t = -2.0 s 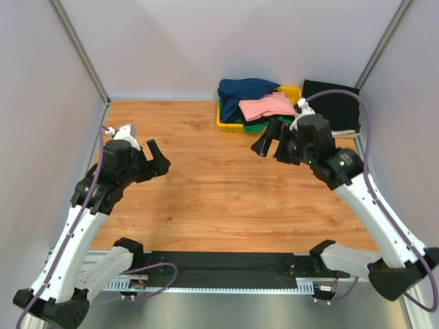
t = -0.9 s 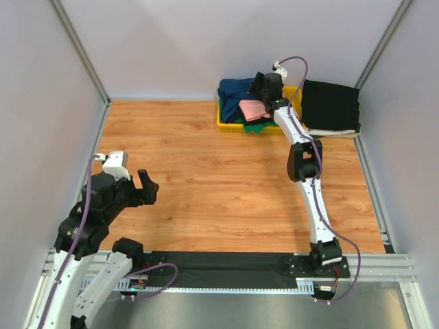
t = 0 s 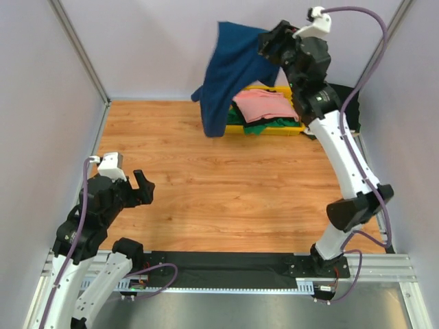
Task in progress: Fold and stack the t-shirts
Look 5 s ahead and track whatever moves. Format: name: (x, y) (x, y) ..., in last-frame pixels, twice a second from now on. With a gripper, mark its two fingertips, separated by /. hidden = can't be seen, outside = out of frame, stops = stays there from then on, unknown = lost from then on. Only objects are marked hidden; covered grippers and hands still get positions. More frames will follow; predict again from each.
navy blue t-shirt: (231, 72) (255, 178) (255, 179) (255, 179) (255, 179) (255, 179) (223, 115) (236, 176) (237, 180) stops
robot's left gripper: (129, 185)/(153, 183) (145, 185)/(167, 182) (181, 203)/(197, 201) (204, 197)/(210, 197) (203, 205)/(210, 204) (205, 203)/(205, 203) (155, 120)/(155, 120) (145, 210)/(163, 200) (154, 209)/(170, 198) (160, 206)/(175, 197) (167, 207)/(180, 199)
robot's right gripper: (261, 37)/(276, 43) (303, 155)/(322, 169) (287, 171)/(306, 181) (264, 143)/(282, 145) (264, 139)/(275, 137) (272, 137)/(272, 137) (289, 90)/(289, 90) (291, 188)/(314, 199) (286, 181)/(306, 191) (288, 174)/(298, 178) (297, 172)/(297, 172)

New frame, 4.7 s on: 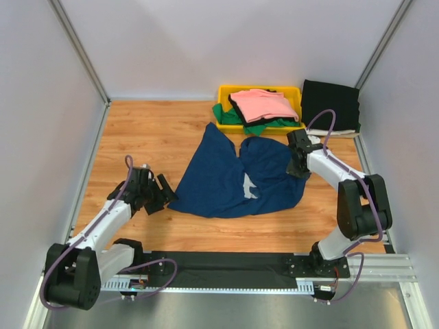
navy blue t-shirt: (237, 180) (239, 179) (237, 154) (245, 166) (245, 187) (241, 194) (244, 204) (244, 204) (244, 204) (242, 202) (241, 199)
robot's left gripper: (164, 207)/(177, 198) (177, 205)/(177, 205) (155, 134)/(155, 134) (107, 123)/(107, 123) (118, 110)/(118, 110) (140, 163)/(155, 155) (157, 195)/(168, 189) (159, 168)/(166, 164) (158, 162)/(164, 159) (163, 159)/(163, 159) (150, 129)/(150, 129)
robot's right gripper: (295, 176)/(295, 176) (305, 170)/(305, 170) (329, 133)/(329, 133) (396, 151)/(396, 151) (374, 116)/(374, 117) (309, 157)/(334, 169) (286, 187)/(306, 201) (282, 183)/(301, 196) (280, 187)/(299, 199) (278, 184)/(297, 196) (277, 180)/(296, 192)

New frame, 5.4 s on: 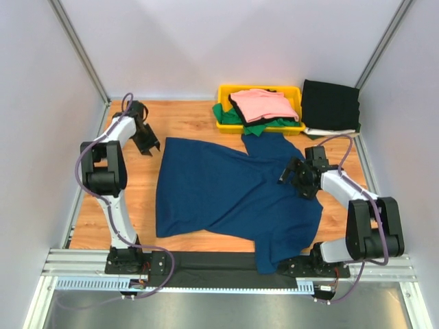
navy blue t-shirt: (240, 195) (240, 195) (240, 194) (241, 190) (242, 184) (242, 184) (242, 184) (241, 184) (240, 181) (242, 174) (245, 188)
robot's left gripper: (153, 154)/(159, 150) (161, 199)/(168, 195) (171, 216)/(179, 211) (185, 187)/(185, 187) (154, 172)/(155, 171) (160, 194)/(167, 191) (167, 228)/(175, 225) (164, 212)/(164, 212) (158, 205)/(158, 205) (153, 189)/(153, 189) (149, 205)/(149, 205)
robot's right gripper: (279, 182)/(297, 194) (281, 190)/(302, 202) (270, 213)/(293, 222) (278, 194)/(298, 205) (279, 175)/(299, 183) (294, 172)/(316, 185) (292, 207)/(311, 224) (299, 217)/(302, 220) (305, 213)/(305, 213) (318, 191)/(318, 191) (320, 211)/(320, 211)

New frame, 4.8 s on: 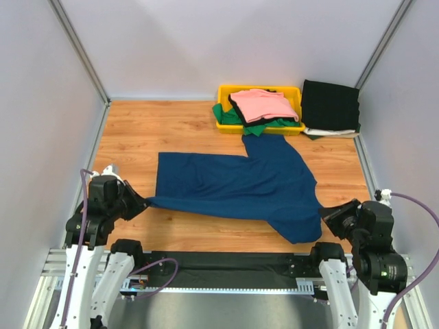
navy blue t-shirt: (246, 187) (243, 190) (240, 186) (240, 186) (240, 182) (239, 166) (236, 185) (235, 194) stops
robot's left gripper: (149, 202)/(149, 202) (158, 198)/(158, 198) (149, 194)/(166, 180) (153, 219)/(168, 204) (164, 216)/(172, 209) (157, 146)/(157, 146) (154, 202)/(154, 202) (151, 215)/(158, 206) (127, 196)/(145, 182) (130, 186)/(149, 177) (137, 184)/(154, 174)
robot's right gripper: (321, 209)/(321, 209) (308, 199)/(308, 199) (296, 179)/(313, 195) (297, 210)/(309, 225) (302, 214)/(303, 214) (308, 146)/(308, 146) (303, 206)/(304, 207) (298, 207)/(310, 224) (291, 174)/(307, 185) (271, 133)/(287, 136) (269, 144)/(278, 145)

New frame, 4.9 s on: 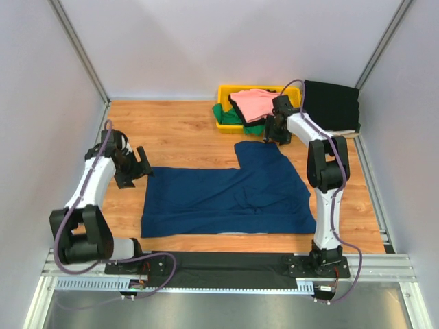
navy blue t-shirt: (235, 196) (234, 196) (234, 196) (232, 194) (227, 197) (225, 201) (223, 204) (212, 201) (202, 198) (197, 200) (197, 200)
robot's left gripper: (135, 185)/(153, 175) (139, 171)/(153, 163) (150, 170)/(158, 167) (151, 160)/(151, 160) (146, 171)/(146, 171) (145, 179)/(145, 179) (129, 198)/(144, 186) (161, 200)/(176, 195) (174, 215)/(187, 209) (185, 243)/(199, 234) (172, 165)/(194, 160)
robot's right gripper: (268, 142)/(280, 144) (271, 146)/(271, 146) (273, 139)/(273, 139) (273, 140)/(273, 140) (283, 157)/(283, 157) (297, 173)/(297, 173) (290, 196)/(308, 212) (259, 198)/(279, 210) (209, 158)/(228, 163) (189, 140)/(206, 144) (197, 103)/(218, 104)

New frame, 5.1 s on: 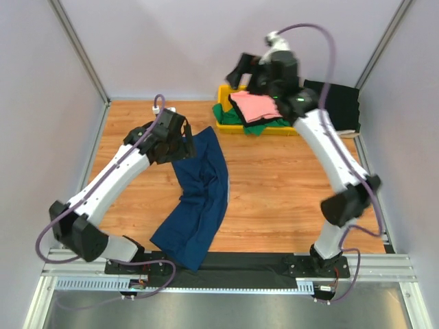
navy blue t-shirt: (198, 199) (198, 199) (190, 185) (182, 164) (182, 163) (182, 163) (183, 163) (188, 162) (187, 147) (187, 143) (187, 141)
robot's left gripper: (172, 159)/(193, 154) (189, 162)/(205, 162) (182, 139)/(196, 135) (176, 115)/(189, 104) (145, 164)/(164, 153) (146, 217)/(161, 203) (159, 219)/(160, 217) (171, 215)/(171, 215) (169, 176)/(169, 176) (163, 157)/(163, 157) (161, 140)/(167, 137)
robot's right gripper: (229, 78)/(252, 82) (278, 141)/(302, 147) (288, 144)/(314, 150) (266, 158)/(289, 161) (222, 206)/(239, 207) (196, 216)/(209, 217) (201, 215)/(202, 215) (219, 213)/(219, 213) (211, 166)/(211, 166) (210, 148)/(210, 148) (202, 135)/(210, 137)

